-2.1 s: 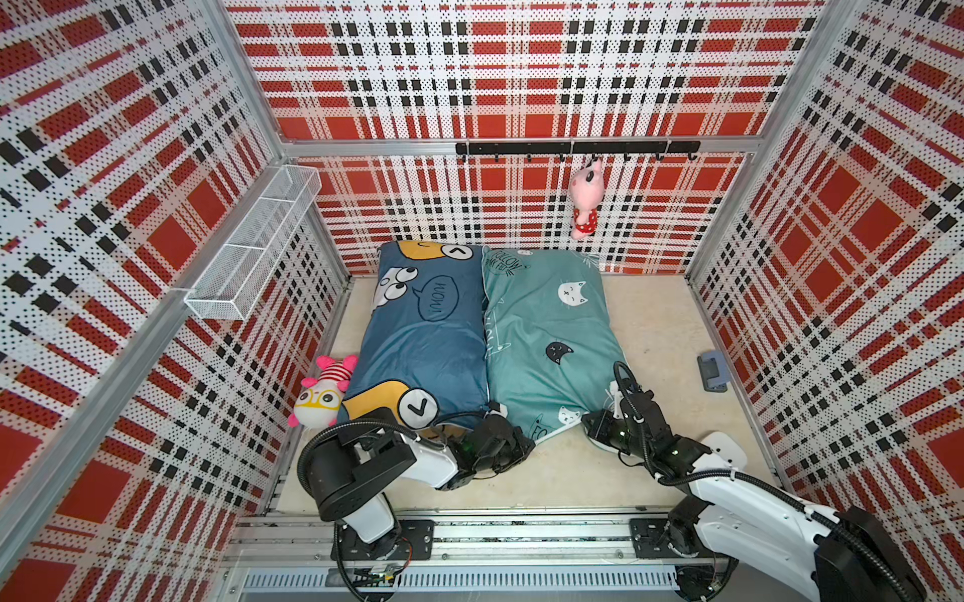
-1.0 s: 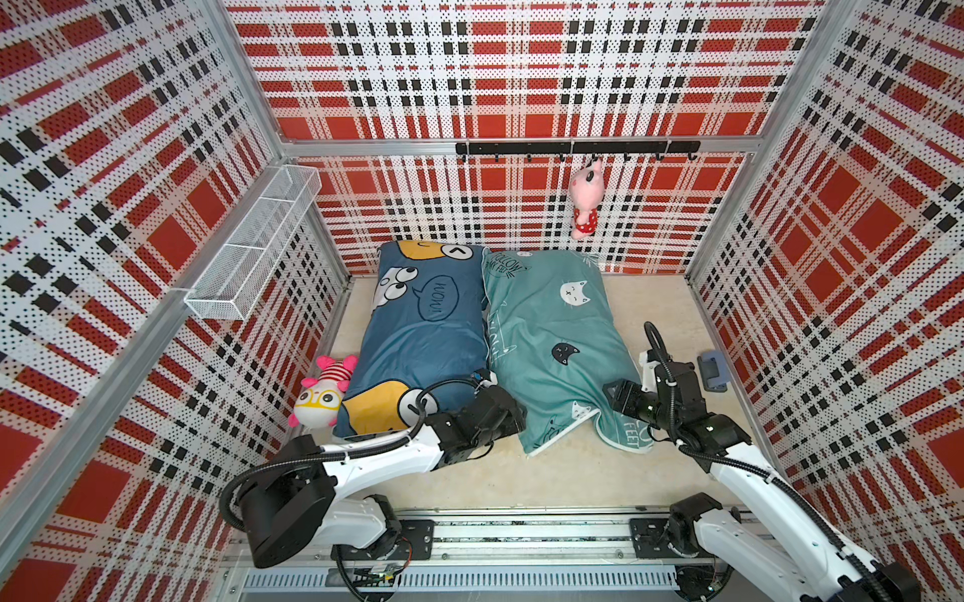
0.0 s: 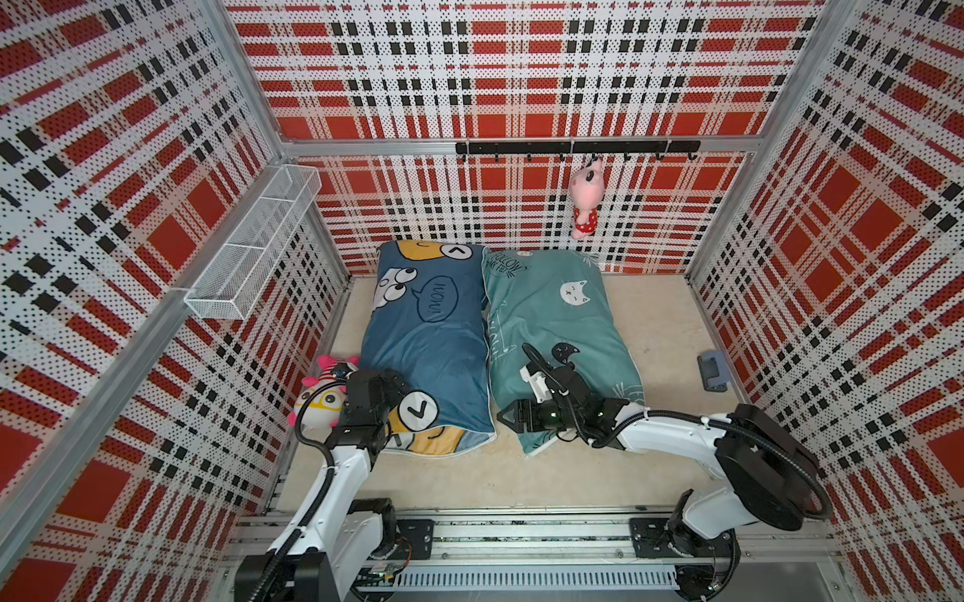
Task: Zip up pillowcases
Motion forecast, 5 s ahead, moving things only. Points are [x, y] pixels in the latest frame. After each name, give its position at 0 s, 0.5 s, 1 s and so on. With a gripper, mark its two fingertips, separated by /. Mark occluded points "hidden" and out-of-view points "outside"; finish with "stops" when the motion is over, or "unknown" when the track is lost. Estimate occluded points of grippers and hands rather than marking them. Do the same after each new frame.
blue cartoon pillow: [429, 346] [432, 346] [449, 343] [476, 341] stops
teal cat pillow: [556, 349] [557, 349] [571, 346] [594, 336] stops
robot's left gripper: [372, 400]/[399, 375] [388, 400]/[412, 377] [428, 400]/[450, 382] [480, 394]/[507, 379] [440, 426]/[462, 410] [431, 452]/[442, 436] [424, 457]/[444, 438] [436, 446]/[437, 445] [460, 417]/[462, 416] [471, 413]/[487, 406] [449, 433]/[466, 419]
robot's right gripper: [497, 418]/[516, 417] [474, 413]/[492, 411] [510, 396]/[511, 396] [555, 380]/[558, 380] [543, 381]/[570, 384] [550, 378]/[578, 380] [553, 380]/[581, 381] [559, 380]/[586, 381] [531, 399]/[548, 395] [498, 390]/[508, 389] [500, 378]/[508, 378]

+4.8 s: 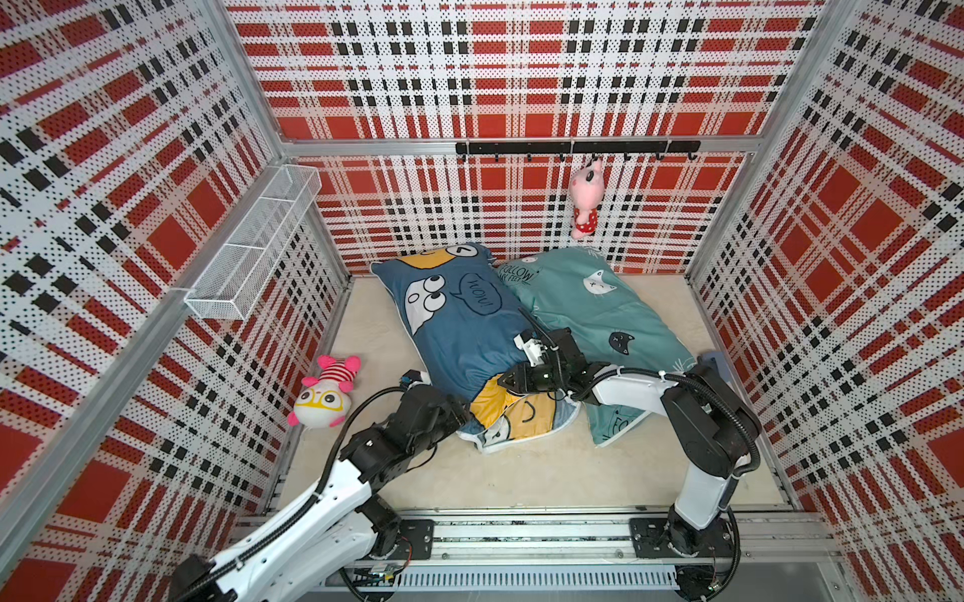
robot's left gripper: [451, 416]/[470, 403] [456, 441]/[469, 425] [470, 429]/[471, 427] [467, 420]/[468, 419] [472, 416]/[473, 415] [477, 411]/[478, 411] [480, 412]/[482, 411] [480, 410]/[482, 409] [479, 409]/[481, 408] [475, 408]/[476, 407] [460, 404]/[461, 403]
robot's right gripper: [500, 380]/[508, 380] [501, 378]/[508, 379] [507, 383]/[518, 383] [503, 423]/[509, 422] [484, 424]/[487, 425] [482, 426]/[486, 427] [480, 425]/[484, 426] [481, 424]/[484, 425] [483, 426]/[485, 427] [485, 425]/[485, 425] [489, 420]/[489, 421]

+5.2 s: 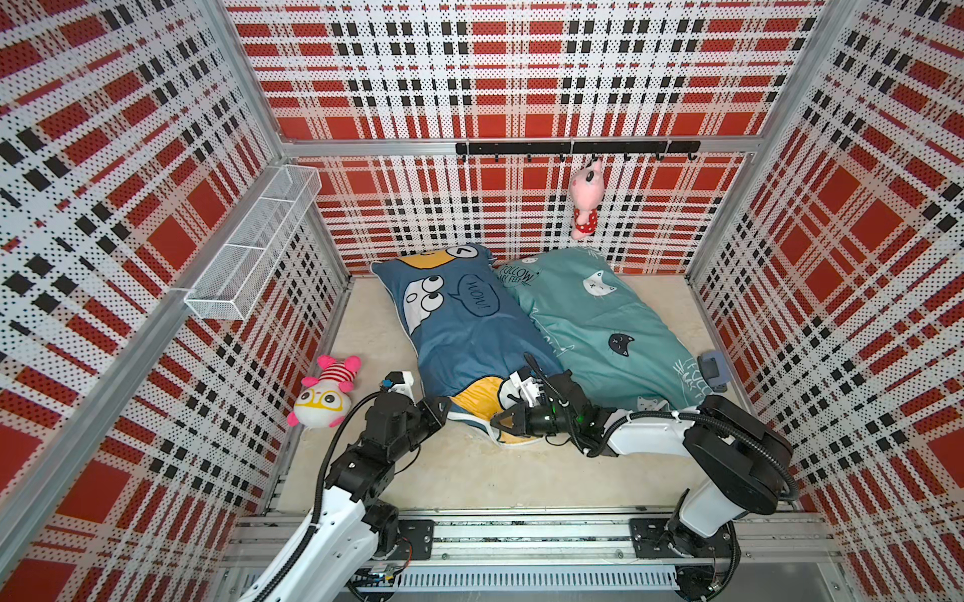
blue cartoon pillow: [470, 336] [464, 334] [461, 334] [463, 337] [464, 339] [453, 342] [441, 346] [441, 346] [432, 343] stops
teal cat pillow: [605, 340] [605, 342] [605, 342] [605, 342] [605, 342] [604, 345] [604, 345] [590, 350] [561, 360] stops
robot's left gripper: [448, 401]/[449, 400] [419, 397]/[420, 396] [404, 396]/[405, 395] [399, 397]/[400, 396] [397, 398]/[398, 397] [372, 389]/[397, 362] [343, 360]/[378, 334] [353, 364]/[385, 340] [348, 367]/[383, 346] [359, 369]/[396, 353] [364, 351]/[402, 340]
robot's right gripper: [492, 423]/[492, 423] [504, 425]/[505, 425] [520, 425]/[522, 425] [549, 430]/[550, 430] [560, 433]/[562, 433] [554, 398]/[588, 398] [640, 313]/[674, 325] [623, 327]/[652, 337] [571, 357]/[597, 363] [630, 355]/[668, 360] [638, 355]/[677, 360]

